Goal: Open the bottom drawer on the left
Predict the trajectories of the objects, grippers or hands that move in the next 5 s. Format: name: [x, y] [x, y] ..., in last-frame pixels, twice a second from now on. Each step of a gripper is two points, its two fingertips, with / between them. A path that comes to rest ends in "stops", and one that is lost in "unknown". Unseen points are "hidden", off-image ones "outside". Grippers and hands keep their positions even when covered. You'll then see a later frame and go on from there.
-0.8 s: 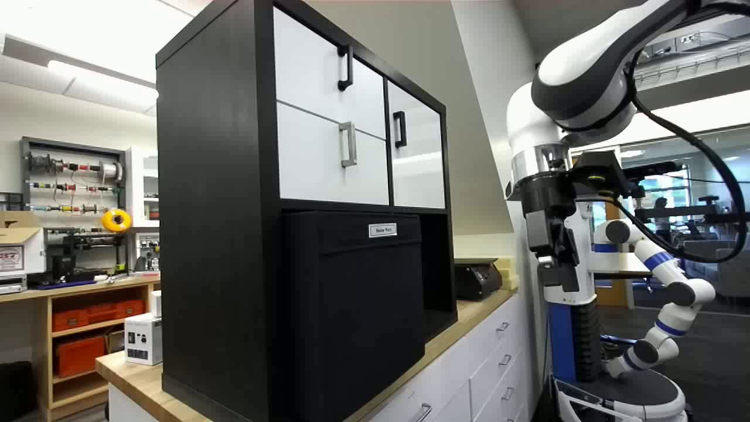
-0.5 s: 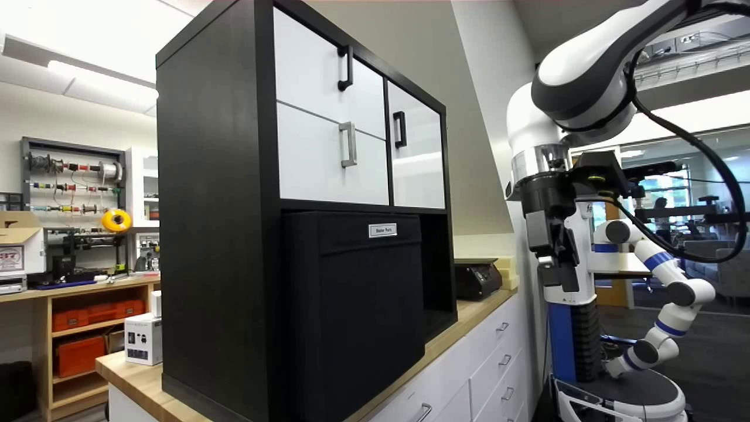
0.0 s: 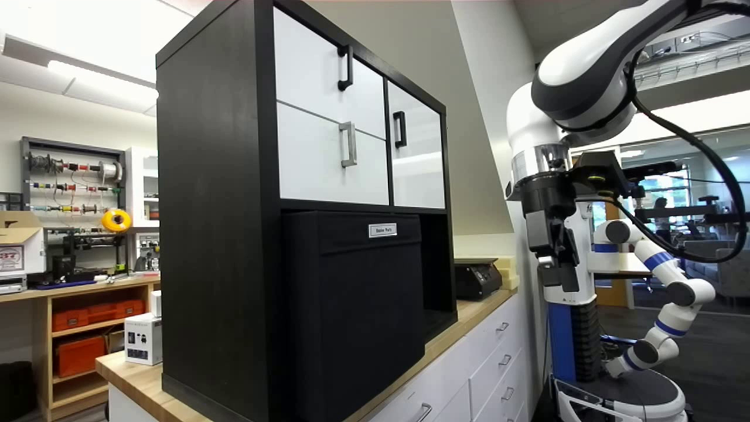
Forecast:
gripper: [571, 292]/[554, 288] [550, 284]/[532, 285] [523, 265]/[503, 272] [503, 235]/[480, 242] [477, 206]/[455, 211] [456, 187]/[432, 189] [427, 176]/[402, 176] [398, 173]/[371, 173] [379, 156]/[352, 154] [370, 153]/[344, 151] [357, 166]/[343, 165]

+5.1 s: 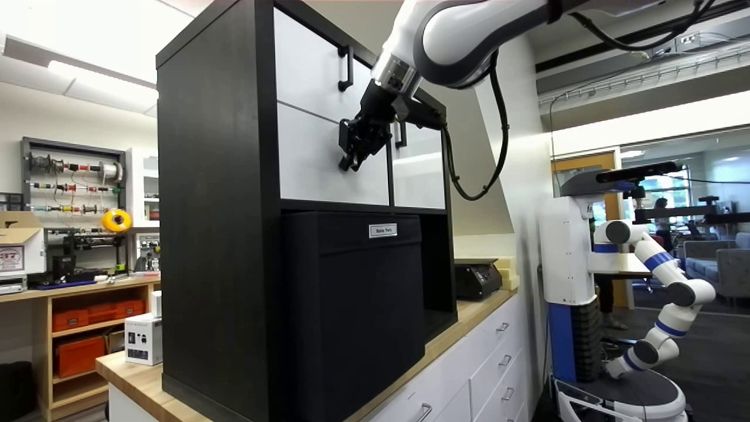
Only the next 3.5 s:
white drawer with silver handle: [334, 155] [334, 155] [338, 154] [347, 151] [365, 145] [379, 140] stops
gripper: [353, 168]/[343, 168] [350, 168]/[346, 168] [355, 167]/[350, 167] [374, 163]/[369, 162] [409, 156]/[404, 155] [438, 150]/[433, 150] [481, 206]/[468, 209] [511, 239]/[489, 247]

